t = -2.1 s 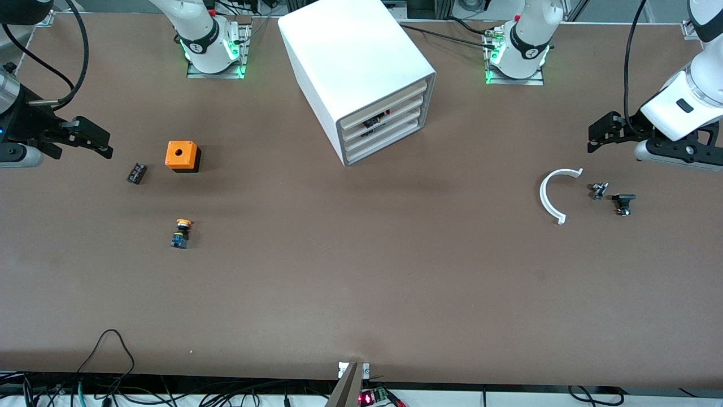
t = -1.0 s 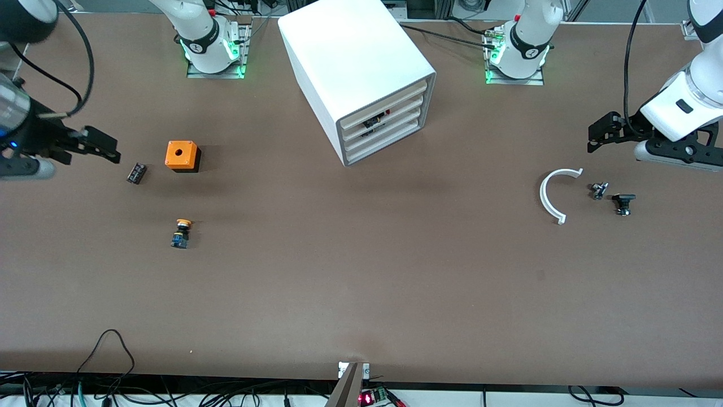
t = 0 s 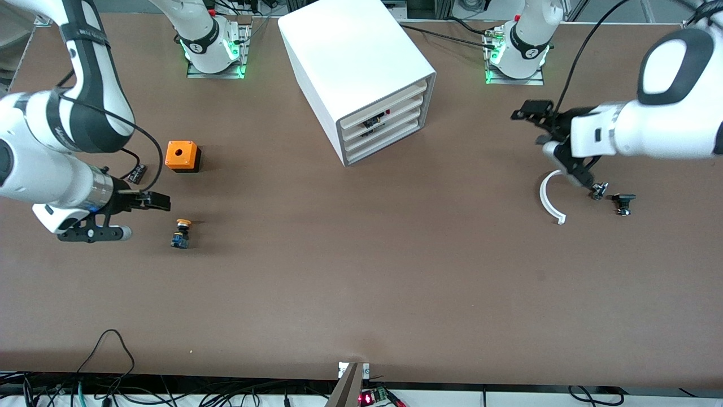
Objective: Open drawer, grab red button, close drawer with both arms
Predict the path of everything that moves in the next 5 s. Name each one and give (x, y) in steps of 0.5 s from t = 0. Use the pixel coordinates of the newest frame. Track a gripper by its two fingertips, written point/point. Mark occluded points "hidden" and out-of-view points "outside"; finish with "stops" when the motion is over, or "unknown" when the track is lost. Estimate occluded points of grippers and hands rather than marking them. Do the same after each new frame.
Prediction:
white drawer: (368, 89) (368, 89) (368, 89) (368, 89) (368, 90) (369, 91) (378, 106) (394, 133) (398, 138) stops
red push button: (375, 119) (375, 119) (375, 119) (375, 119) (375, 119) (376, 120) (386, 132) (403, 159) (407, 164) stops
robot's left gripper: (513, 116)/(535, 139) (461, 133)/(474, 155) (430, 123)/(436, 143) (414, 114)/(416, 132) (402, 105)/(403, 117) (399, 108)/(400, 110) (410, 124)/(410, 126) (428, 152)/(428, 155) (434, 156)/(436, 166) (475, 150)/(480, 166) (517, 145)/(533, 155)
robot's right gripper: (131, 208)/(167, 208) (166, 214)/(198, 220) (198, 208)/(228, 219) (221, 205)/(249, 221) (235, 204)/(259, 224) (255, 210)/(279, 235) (288, 205)/(309, 232) (338, 180)/(357, 209) (373, 154)/(390, 183) (392, 151)/(407, 177) (396, 161)/(404, 176)

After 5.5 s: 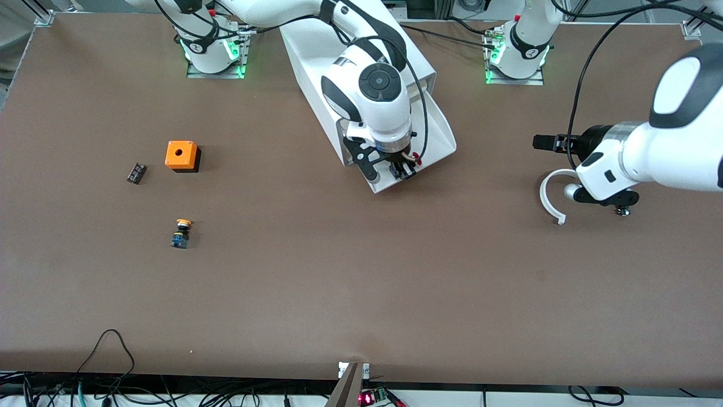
white drawer: (398, 138) (398, 138) (398, 138) (398, 138) (398, 138) (395, 132) (381, 111) (372, 97) (368, 91) stops
red push button: (407, 164) (337, 194) (254, 221) (221, 229) (208, 233) stops
robot's left gripper: (537, 141)/(574, 144) (550, 169)/(591, 168) (484, 201)/(518, 190) (427, 193)/(456, 178) (412, 187)/(439, 172) (403, 177)/(431, 162) (388, 157)/(416, 143) (377, 140)/(404, 127) (373, 134)/(400, 121) (379, 130)/(407, 116) (420, 154)/(454, 145)
robot's right gripper: (394, 165)/(401, 176) (337, 201)/(349, 209) (242, 230)/(257, 232) (198, 239)/(212, 239) (200, 241)/(213, 241) (195, 242)/(217, 242) (170, 244)/(203, 244) (130, 223)/(169, 222) (91, 169)/(136, 168) (70, 128)/(118, 129) (70, 129)/(118, 130)

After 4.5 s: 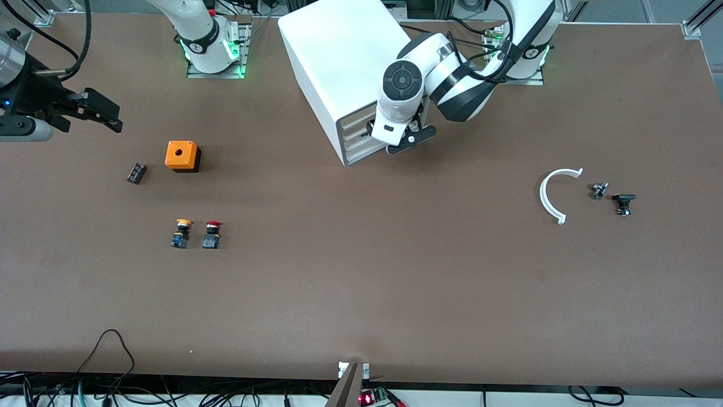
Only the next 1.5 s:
robot's left gripper: (379, 130)/(407, 116) (421, 154)/(455, 146) (480, 168)/(520, 169) (554, 174)/(598, 182)

